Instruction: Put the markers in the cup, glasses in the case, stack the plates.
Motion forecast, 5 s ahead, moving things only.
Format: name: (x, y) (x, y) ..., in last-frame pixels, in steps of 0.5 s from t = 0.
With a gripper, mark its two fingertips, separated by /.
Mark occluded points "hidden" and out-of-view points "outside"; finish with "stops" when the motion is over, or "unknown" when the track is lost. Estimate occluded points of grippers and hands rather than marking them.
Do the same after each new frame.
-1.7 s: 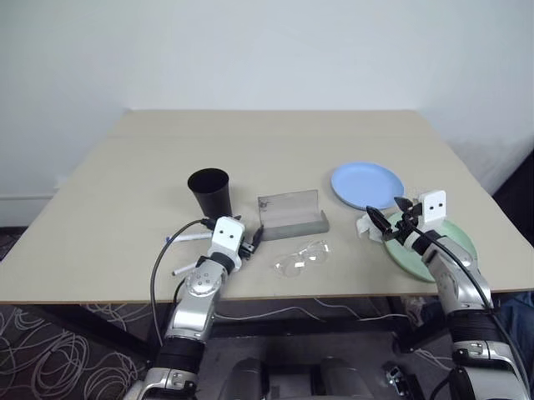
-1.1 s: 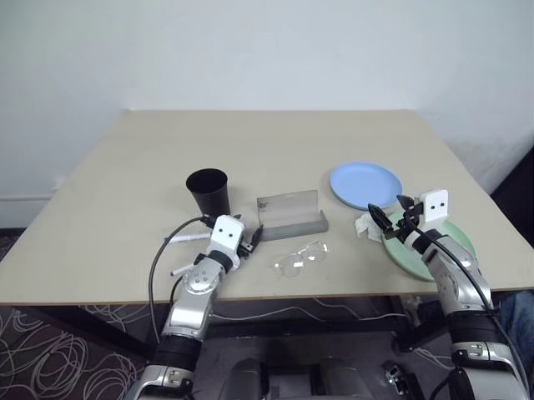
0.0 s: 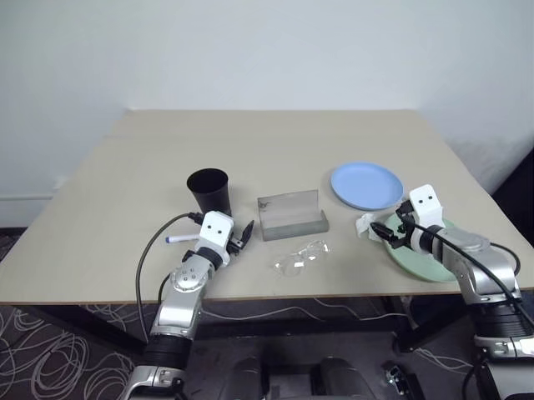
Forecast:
green plate: (430, 247) (430, 247) (430, 247) (434, 240) (445, 228) (457, 224) (433, 189) (380, 169) (367, 181) stops
left gripper: (228, 212)/(254, 220) (234, 211)/(258, 220) (237, 210)/(260, 220) (237, 210)/(260, 220) (238, 210)/(260, 220) (238, 210)/(260, 220) (238, 209)/(261, 219) (240, 206)/(263, 217) (242, 205)/(265, 217) (244, 206)/(266, 217) (246, 205)/(269, 216)
right gripper: (370, 223)/(396, 210) (370, 239)/(391, 218) (374, 249)/(387, 226) (385, 243)/(389, 228) (399, 234)/(400, 222) (411, 230)/(412, 220) (397, 203)/(398, 194) (359, 185)/(361, 178) (348, 191)/(354, 180) (359, 202)/(374, 181) (360, 221)/(374, 198)

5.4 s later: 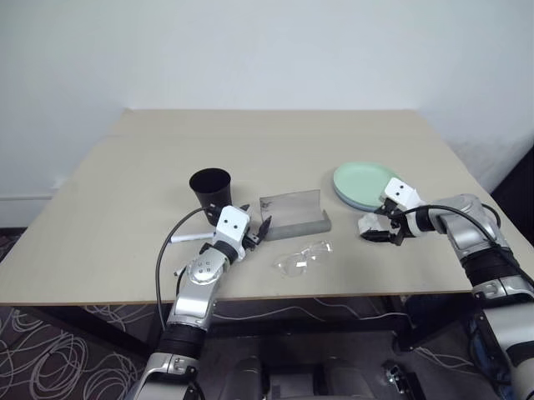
crumpled white tissue: (370, 227) (366, 225) (363, 215) (361, 199) (355, 194) stops
left gripper: (249, 204)/(271, 216) (249, 204)/(271, 216) (248, 204)/(270, 216) (247, 203)/(269, 215) (250, 202)/(271, 215) (275, 211)/(291, 230) (298, 234)/(306, 256) (300, 241)/(307, 262) (305, 247)/(310, 267) (306, 248)/(312, 265) (307, 245)/(310, 257)
right gripper: (360, 235)/(374, 212) (363, 230)/(370, 219) (364, 217)/(370, 208) (362, 200)/(372, 187) (356, 191)/(370, 176) (341, 207)/(356, 185) (336, 218)/(350, 196) (333, 226)/(346, 202) (332, 231)/(344, 206) stops

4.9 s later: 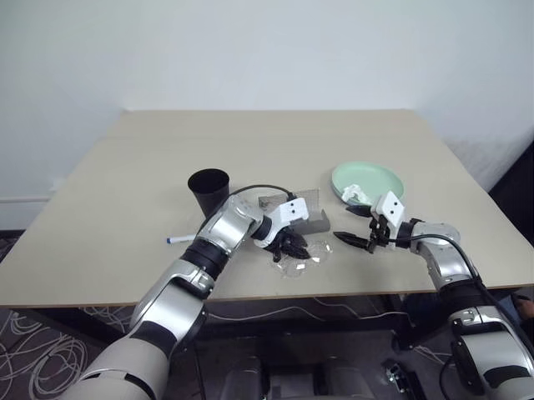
left gripper: (307, 246)/(310, 258) (306, 240)/(307, 253) (306, 241)/(306, 251) (306, 242)/(306, 248) (306, 244)/(306, 247) (306, 252)/(307, 256) (306, 260)/(307, 264) (306, 257)/(306, 261) (309, 254)/(309, 258) (309, 250)/(309, 253) (308, 245)/(308, 249)

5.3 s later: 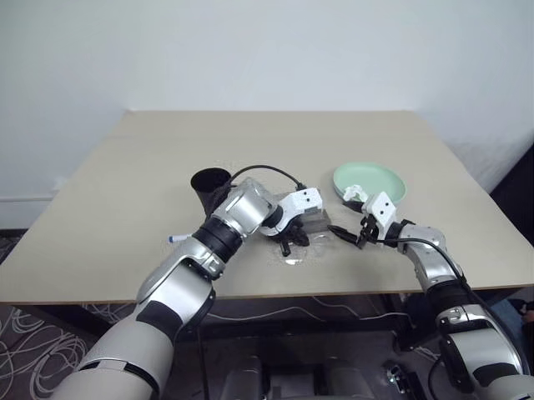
clear glasses: (306, 249) (303, 220) (295, 195) (300, 206) (300, 206) (300, 216) (299, 221) (295, 223) (295, 223) hidden hidden
grey glasses case: (293, 216) (293, 216) (293, 216) (293, 216) (293, 216) (296, 216) (297, 217) (294, 220) (294, 220) (295, 223) (296, 227)
left gripper: (308, 242)/(308, 246) (301, 212)/(301, 216) (292, 188)/(292, 192) (302, 201)/(302, 205) (301, 200)/(301, 204) (299, 214)/(299, 218) (298, 220)/(298, 225) (298, 202)/(303, 221) (295, 180)/(300, 196) (296, 196)/(300, 208) (298, 212)/(300, 220)
right gripper: (327, 226)/(342, 202) (333, 210)/(351, 190) (333, 209)/(350, 189) (327, 226)/(342, 203) stops

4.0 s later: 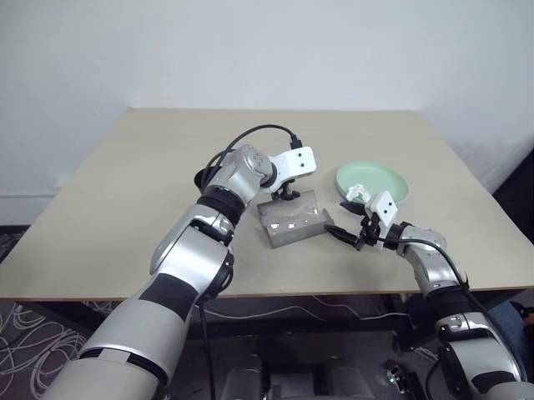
white marker with black cap: hidden hidden hidden hidden hidden (202, 261) (202, 261) (202, 261) (203, 261) (204, 260) (227, 232)
left gripper: (295, 179)/(300, 195) (296, 195)/(300, 207) (298, 211)/(300, 219) (299, 225)/(300, 229) (275, 225)/(277, 237) (244, 227)/(248, 252) (225, 234)/(231, 260) (206, 241)/(214, 269) (206, 247)/(212, 269) (208, 254)/(211, 264) (234, 226)/(235, 231)
right gripper: (324, 226)/(340, 203) (324, 225)/(340, 202) (324, 224)/(340, 202) (324, 223)/(340, 201) (321, 228)/(334, 205) (320, 233)/(330, 208) (318, 233)/(328, 208) stops

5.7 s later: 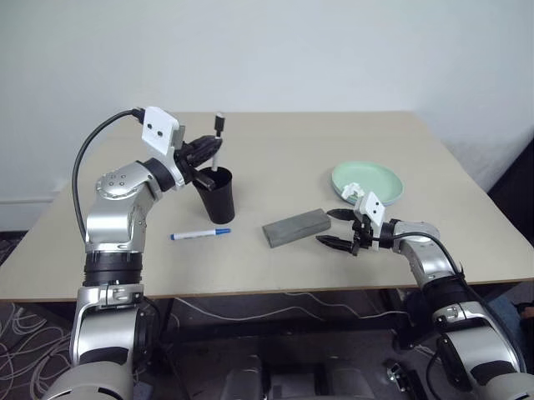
left gripper: (219, 138)/(222, 141) (214, 137)/(219, 140) (211, 135)/(224, 144) (207, 134)/(229, 148) (224, 150)/(237, 171) (215, 174)/(226, 197) (202, 202)/(209, 225) (186, 208)/(191, 237) (195, 225)/(197, 251) (198, 230)/(199, 246) (198, 236)/(199, 242)

